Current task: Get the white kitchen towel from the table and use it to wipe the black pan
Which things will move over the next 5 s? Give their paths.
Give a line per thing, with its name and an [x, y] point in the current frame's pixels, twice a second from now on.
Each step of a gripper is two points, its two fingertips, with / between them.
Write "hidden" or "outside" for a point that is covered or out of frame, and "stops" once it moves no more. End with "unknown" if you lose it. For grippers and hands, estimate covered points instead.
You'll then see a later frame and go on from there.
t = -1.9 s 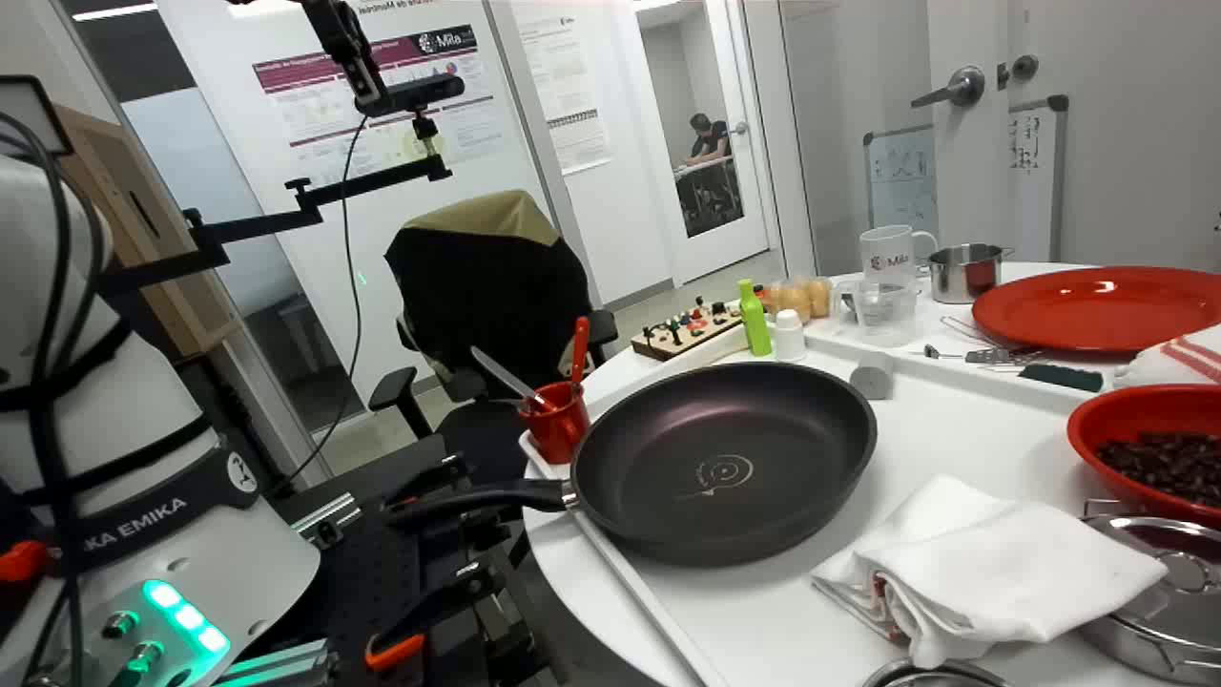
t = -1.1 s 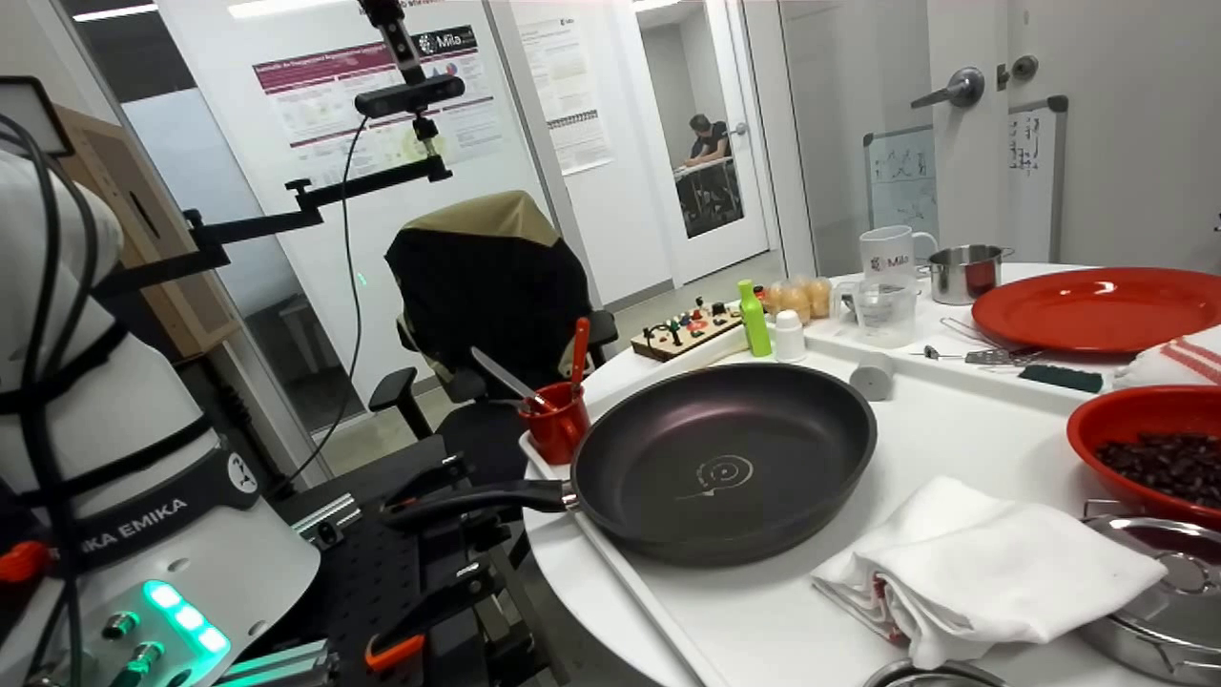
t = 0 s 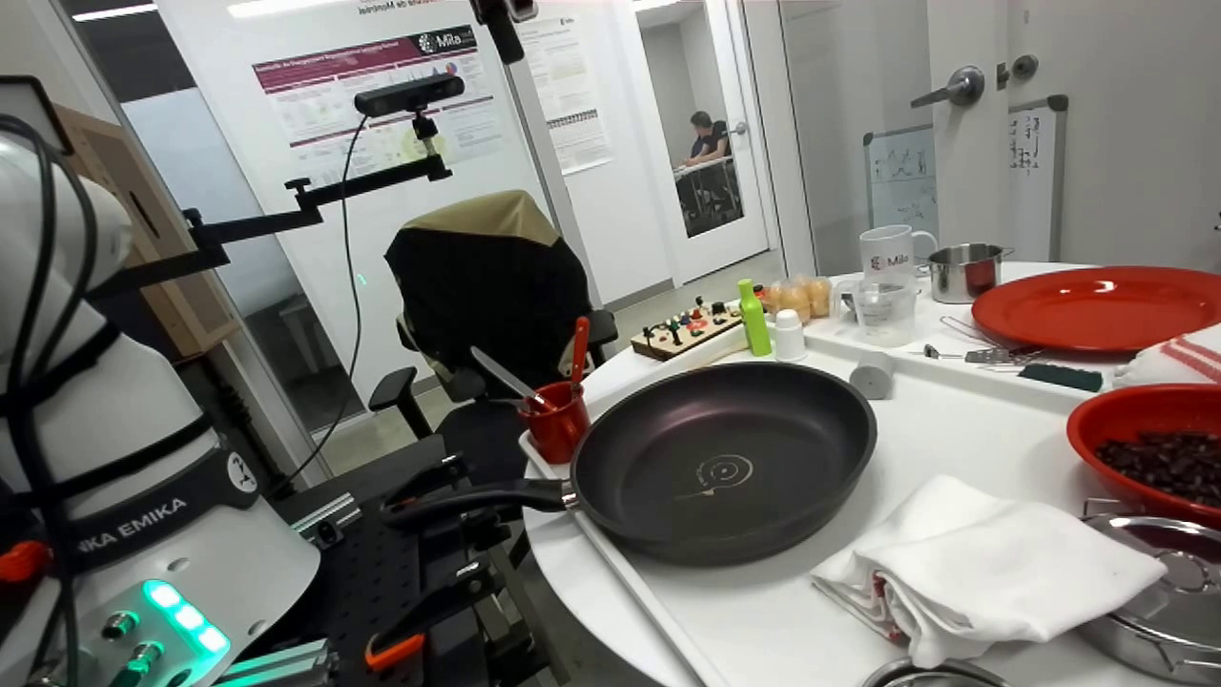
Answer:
gripper: [532, 16]/[521, 58] [549, 17]/[535, 57] [678, 3]/[644, 46] [756, 49]/[716, 82] [757, 53]/[717, 85] [889, 91]/[805, 122] [1025, 245]/[893, 242] [1079, 380]/[932, 349] [1123, 397]/[963, 366] [1106, 408]/[952, 375] [1036, 493]/[911, 446]

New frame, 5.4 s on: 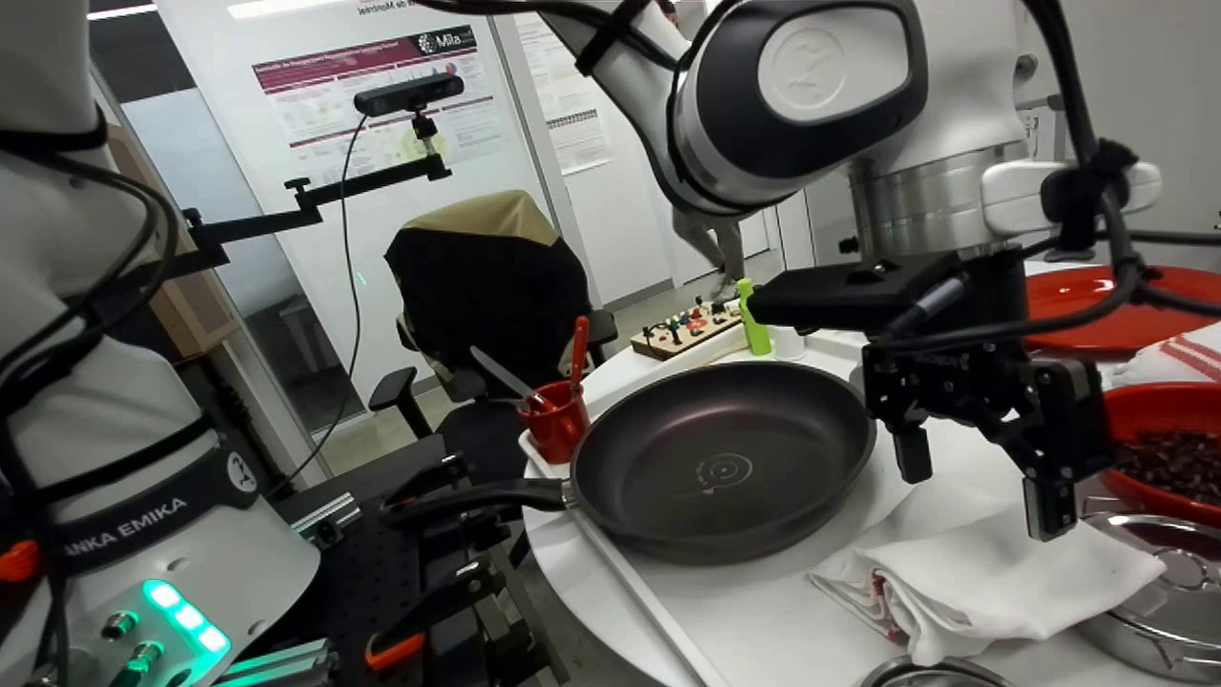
white kitchen towel: [983, 569] [977, 576] [971, 583] [969, 580] [973, 548] [963, 482] [922, 446] [862, 446] [802, 445] [798, 460] [818, 475]
gripper: [1047, 537]/[923, 486] [1031, 613]/[915, 551] [1012, 621]/[939, 581] [1001, 613]/[978, 601] [995, 575]/[975, 565] [980, 498]/[960, 491] [953, 422]/[934, 418] [878, 414]/[861, 410] [803, 450]/[788, 447] [813, 483]/[798, 480] [841, 500]/[828, 495]

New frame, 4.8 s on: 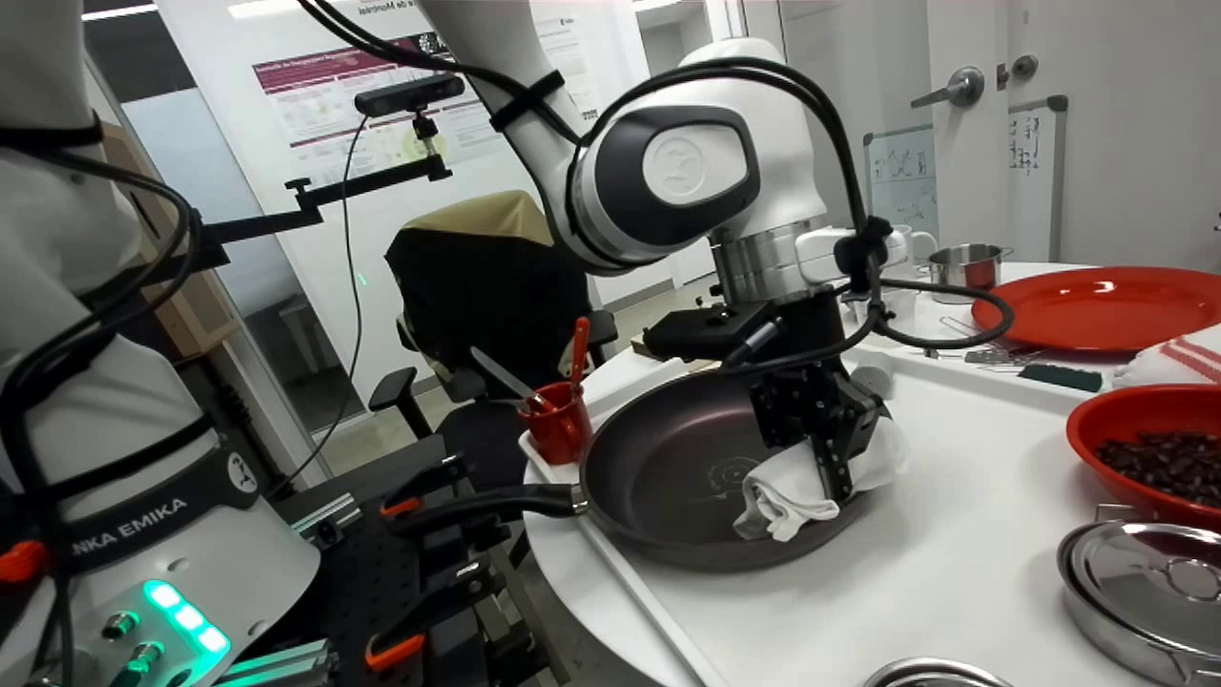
white kitchen towel: [818, 475] [816, 476] [788, 484] [758, 476] [718, 463] [692, 460] [706, 468] [770, 473] [797, 480] [778, 490] [756, 487]
gripper: [840, 499]/[826, 494] [839, 501]/[826, 496] [809, 506]/[796, 502] [775, 489]/[763, 487] [736, 471]/[724, 470] [703, 463]/[692, 464] [720, 475]/[708, 476] [792, 479]/[779, 478] [820, 500]/[806, 498] [800, 512]/[786, 511] [774, 510]/[761, 509]

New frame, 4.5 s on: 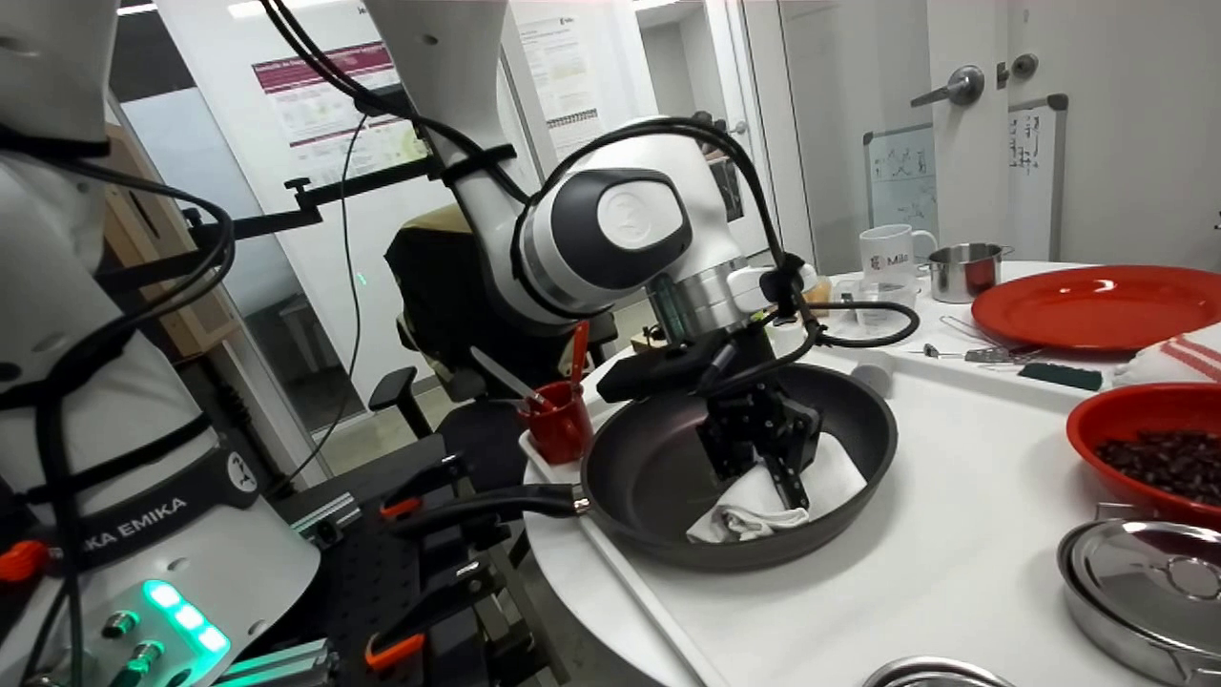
white kitchen towel: [776, 490] [755, 487] [733, 483] [707, 465] [708, 446] [749, 427] [797, 428] [826, 448] [828, 466] [804, 484] [760, 494]
gripper: [798, 513]/[784, 511] [772, 509]/[759, 508] [752, 493]/[739, 494] [726, 473]/[714, 475] [717, 453]/[706, 455] [765, 420]/[754, 423] [819, 427]/[806, 431] [855, 450]/[840, 453] [860, 471]/[845, 474] [828, 502]/[813, 504] [777, 516]/[762, 519]

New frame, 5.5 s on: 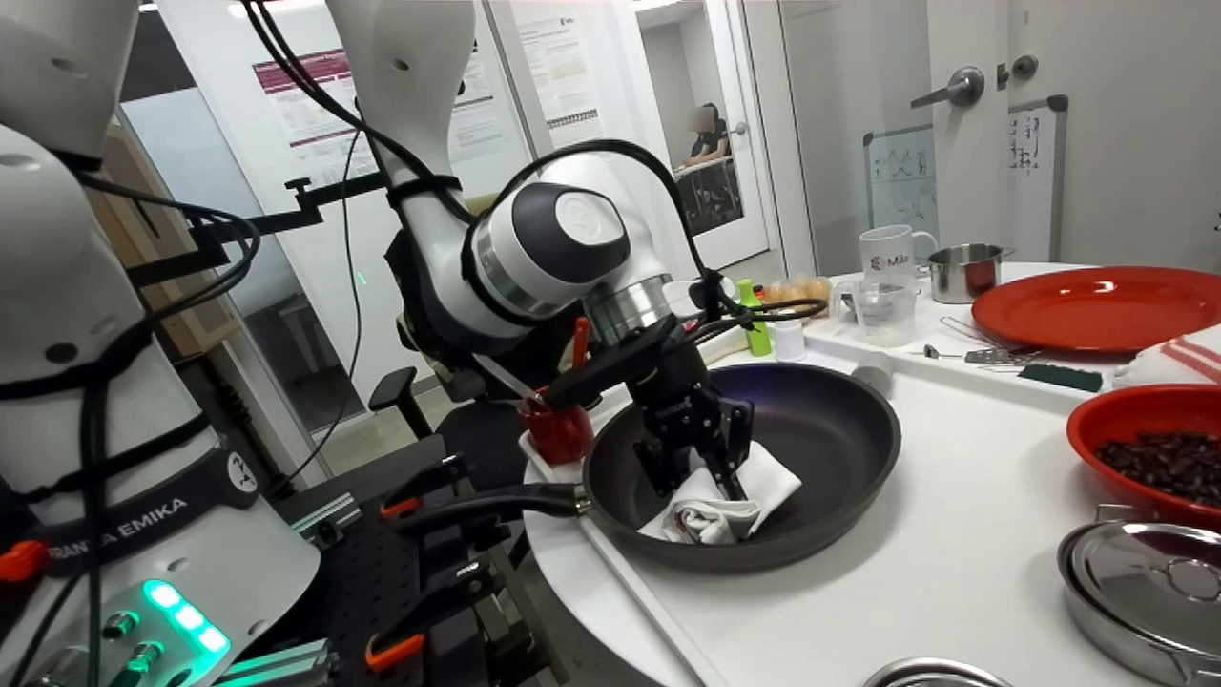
white kitchen towel: [721, 496] [700, 485] [678, 474] [692, 457] [743, 450] [791, 462] [826, 471] [795, 479] [753, 473] [722, 473] [698, 473]
gripper: [739, 512]/[725, 515] [704, 501]/[691, 504] [686, 486]/[674, 490] [700, 454]/[689, 458] [758, 448]/[745, 452] [831, 470]/[817, 473] [861, 478]/[846, 480] [817, 488]/[803, 490] [773, 481]/[760, 484] [741, 479]/[728, 482] [699, 476]/[687, 481]

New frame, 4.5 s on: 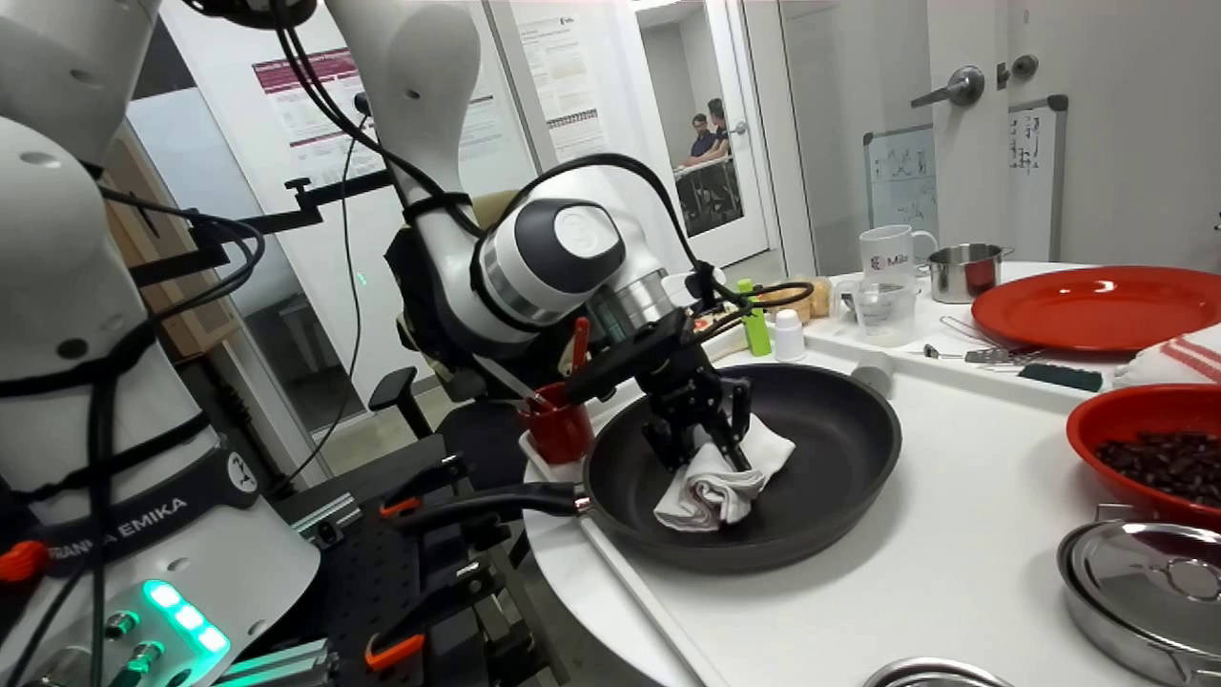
white kitchen towel: [723, 473] [700, 473] [677, 473] [730, 481] [779, 488] [766, 459] [748, 437] [718, 429] [684, 452] [697, 479] [740, 472]
gripper: [743, 479]/[731, 483] [701, 476]/[690, 481] [691, 476]/[679, 481] [752, 488]/[739, 491] [809, 509]/[794, 510] [785, 472]/[773, 472] [765, 447]/[754, 446] [736, 438]/[725, 438] [698, 461]/[687, 461] [715, 497]/[702, 496] [774, 493]/[760, 491]

